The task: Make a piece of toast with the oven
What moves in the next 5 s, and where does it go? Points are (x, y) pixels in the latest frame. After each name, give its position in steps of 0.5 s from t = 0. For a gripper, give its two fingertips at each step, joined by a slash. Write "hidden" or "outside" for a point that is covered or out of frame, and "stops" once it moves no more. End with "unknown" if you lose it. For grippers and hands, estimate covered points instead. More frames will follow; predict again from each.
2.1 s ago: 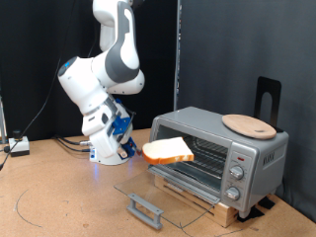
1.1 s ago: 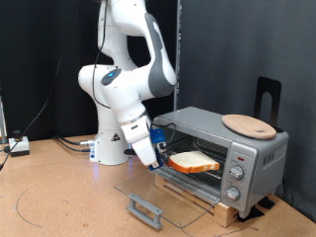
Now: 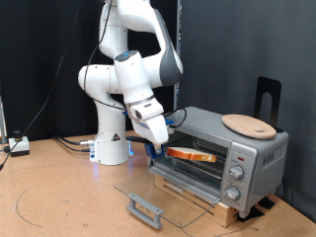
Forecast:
slice of bread: (191, 154) (194, 149) (195, 150) (188, 154) (179, 157) (185, 154) (194, 154) (198, 155) (200, 154) (200, 155) (198, 156)
black spatula with blue grip block: (159, 149) (163, 145) (164, 144) (155, 146) (142, 147) (149, 147) (161, 145) (166, 147) (170, 149) (166, 151) (152, 154)
gripper: (158, 152)/(153, 149) (161, 147)/(156, 144) (165, 147)/(161, 143) (149, 151)/(144, 149) (141, 151)/(135, 150) (149, 150)/(143, 149) (161, 148)/(155, 149) (168, 151)/(161, 152) (171, 153)/(164, 153) (174, 153)/(165, 154) (165, 157)/(158, 155)

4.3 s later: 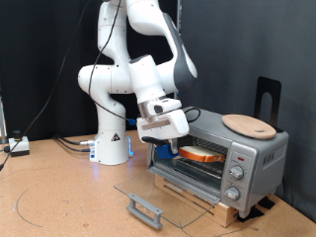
slice of bread: (201, 154) (199, 156) (196, 157) (195, 158) (195, 158) (195, 158) (195, 158) (195, 158) (198, 157) (205, 156) (205, 156)
black spatula with blue grip block: (171, 150) (157, 152) (144, 155) (133, 155) (127, 151) (120, 146) (116, 146) (123, 153) (141, 158) (153, 158) (146, 158)
gripper: (173, 153)/(165, 154) (172, 155)/(165, 155) (149, 159)/(145, 156) (123, 162)/(121, 157) (114, 164)/(115, 157) (117, 155)/(116, 149) (111, 150)/(111, 144) (118, 156)/(117, 150) (138, 162)/(136, 156) (151, 161)/(148, 155) (143, 163)/(141, 157)

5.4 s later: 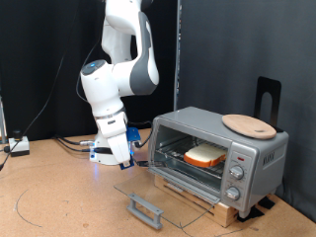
black spatula with blue grip block: (130, 160) (138, 143) (144, 128) (160, 113) (177, 104) (189, 98) (192, 101) (189, 107) stops
gripper: (127, 164)/(125, 158) (136, 149)/(134, 144) (143, 128)/(140, 124) (159, 118)/(154, 115) (181, 102)/(173, 100) (195, 97)/(186, 95) (196, 103)/(187, 100) (197, 109)/(186, 104) (203, 104)/(188, 99) (202, 92)/(187, 89) (185, 98)/(176, 95)

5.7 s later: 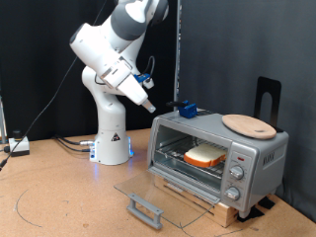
gripper: (152, 111)/(149, 106) (151, 120)/(152, 107) (143, 131)/(154, 113) (131, 136)/(145, 113) (110, 148)/(126, 125) (107, 151)/(123, 128) (104, 154)/(121, 131) (100, 171)/(117, 148) (96, 179)/(112, 156) (96, 193)/(112, 170) (109, 198)/(123, 175)

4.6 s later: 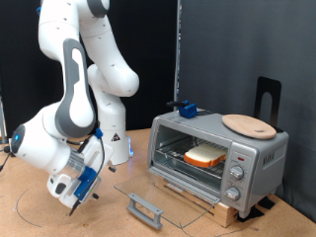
glass oven door with gray handle: (164, 197) (164, 197) (164, 195) (166, 185) (174, 174) (182, 164) (189, 155) stops
gripper: (97, 195)/(113, 172) (112, 199)/(126, 176) (126, 193)/(138, 170) (128, 169)/(135, 145) (134, 153)/(140, 129) (146, 139)/(149, 115) (156, 132)/(160, 108) (141, 146)/(151, 123) (132, 151)/(143, 127) (141, 154)/(149, 128) (147, 157)/(155, 130)

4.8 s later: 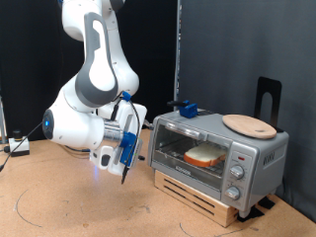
gripper: (143, 157)/(152, 131) (153, 159)/(160, 131) (159, 166)/(165, 137) (174, 179)/(180, 148) (177, 175)/(181, 144) (194, 192)/(198, 162) (211, 210)/(215, 181) (221, 210)/(226, 182) (225, 207)/(229, 180) (227, 200)/(229, 186) (228, 195)/(228, 191)

